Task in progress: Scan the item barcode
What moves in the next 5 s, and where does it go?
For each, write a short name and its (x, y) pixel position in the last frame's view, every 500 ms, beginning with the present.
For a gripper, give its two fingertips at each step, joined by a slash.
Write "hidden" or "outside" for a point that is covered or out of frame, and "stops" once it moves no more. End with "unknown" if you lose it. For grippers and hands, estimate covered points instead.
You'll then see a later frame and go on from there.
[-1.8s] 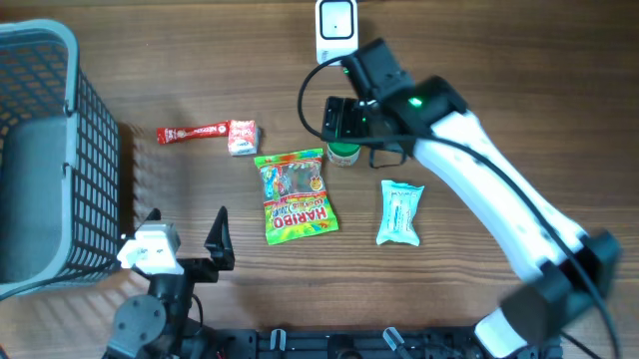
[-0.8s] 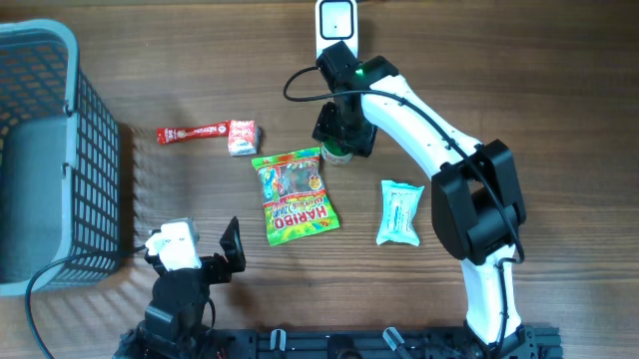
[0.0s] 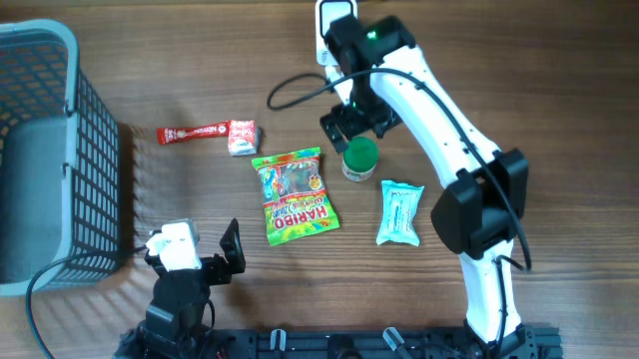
small jar with green lid: (359, 160) (359, 160) (358, 160) (357, 155) (343, 159) hidden hidden hidden (625, 157) hidden (625, 154)
robot's right gripper: (339, 151)/(381, 130) (342, 128)/(367, 167) (355, 151)/(367, 190) (337, 154)/(364, 168) (319, 167)/(348, 176) (324, 70)/(351, 70) outside outside (615, 136)/outside (528, 85)/(574, 116) (384, 207)/(420, 218)

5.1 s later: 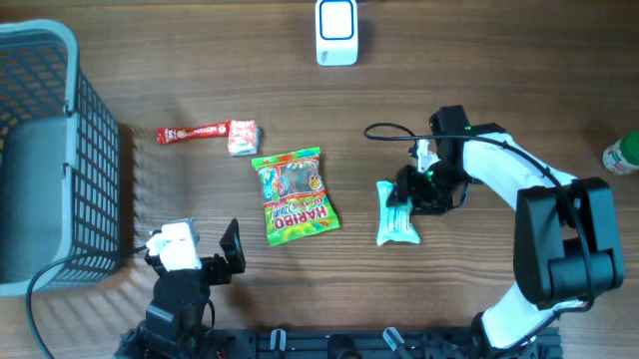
teal wipes packet: (397, 212) (379, 212) (365, 205) (370, 193) (372, 185) (324, 76) (313, 31) (349, 56) (531, 99) (580, 128) (594, 133)
robot's right gripper: (389, 205)/(408, 212) (379, 219)/(381, 221) (370, 206)/(371, 209) (365, 179)/(365, 182) (387, 194)/(387, 196) (324, 75)/(325, 79) (323, 16)/(323, 20) (332, 36)/(333, 39) (583, 102)/(584, 106) (566, 78)/(582, 118) (304, 143)/(349, 135)

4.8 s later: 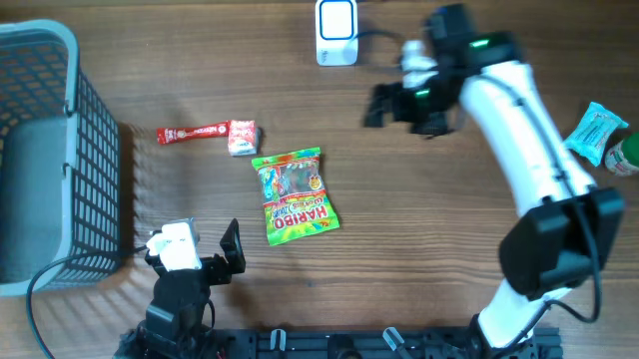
green Haribo candy bag: (295, 195) (296, 195) (298, 195) (314, 213) (318, 222) (314, 221) (310, 214) (289, 157) (264, 119) (259, 120) (262, 133)
robot's right gripper: (362, 123)/(406, 129) (268, 176)/(313, 164) (283, 198)/(319, 190) (314, 193)/(314, 193) (306, 187)/(350, 203) (304, 208)/(335, 224) (307, 209)/(308, 210) (283, 142)/(283, 141) (262, 112)/(262, 109) (258, 113)/(257, 110) (264, 145)/(263, 144)

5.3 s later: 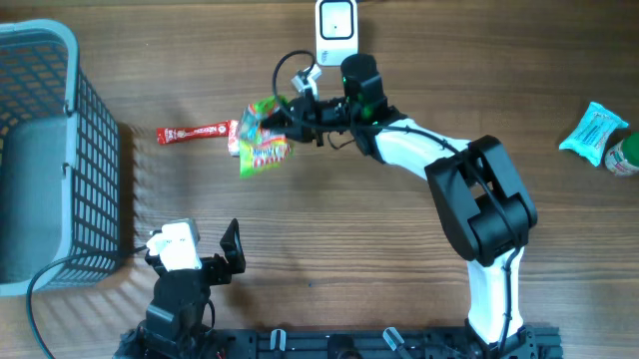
green Haribo candy bag: (264, 137) (283, 55) (303, 22) (299, 21) (396, 78) (584, 160) (581, 188) stops
robot's right gripper: (264, 127)/(264, 128) (292, 17)/(293, 19) (318, 7)/(318, 9) (308, 11)/(308, 13) (396, 31)/(397, 33) (631, 141)/(631, 143) (596, 101)/(615, 151) (310, 78)/(349, 79) (240, 119)/(269, 99) (240, 136)/(259, 118) (245, 138)/(252, 131)

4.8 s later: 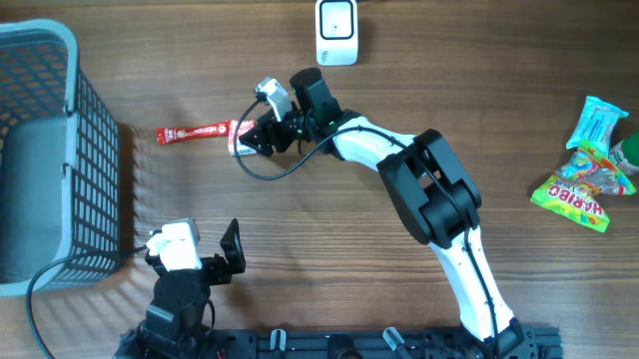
small red and white pack: (243, 138) (251, 132) (277, 127) (274, 132) (254, 129) (224, 68) (246, 23) (315, 9) hidden hidden hidden
robot's right gripper: (241, 140)/(257, 124) (267, 125)/(268, 124) (306, 139)/(306, 140) (282, 122)/(281, 121) (264, 123)/(263, 123) (243, 68)/(243, 69) (234, 18)/(235, 20) (345, 6)/(345, 8) (326, 21)/(325, 23) (411, 51)/(411, 53) (585, 123)/(580, 143)

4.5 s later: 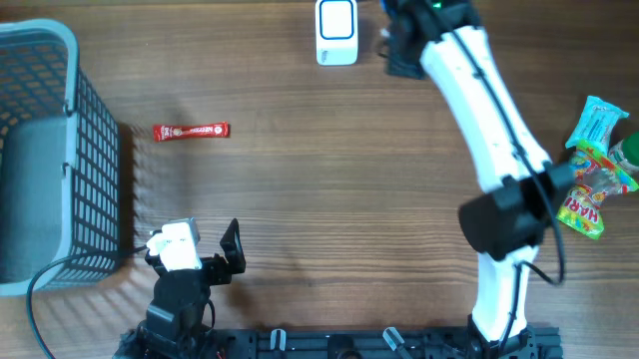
red stick sachet: (191, 132) (191, 132) (191, 132) (192, 130) (198, 119) (203, 108) (248, 106) (301, 157) (295, 162) (313, 150) (331, 77)
robot's right gripper: (411, 51)/(411, 53) (585, 123)/(580, 143) (404, 13)/(443, 39) (234, 140)/(252, 110) (215, 153)/(223, 116) (205, 133)/(206, 131) (277, 97)/(280, 97) (315, 167)/(318, 169) (306, 152)/(307, 154) (324, 142)/(324, 143) (360, 94)/(361, 94)

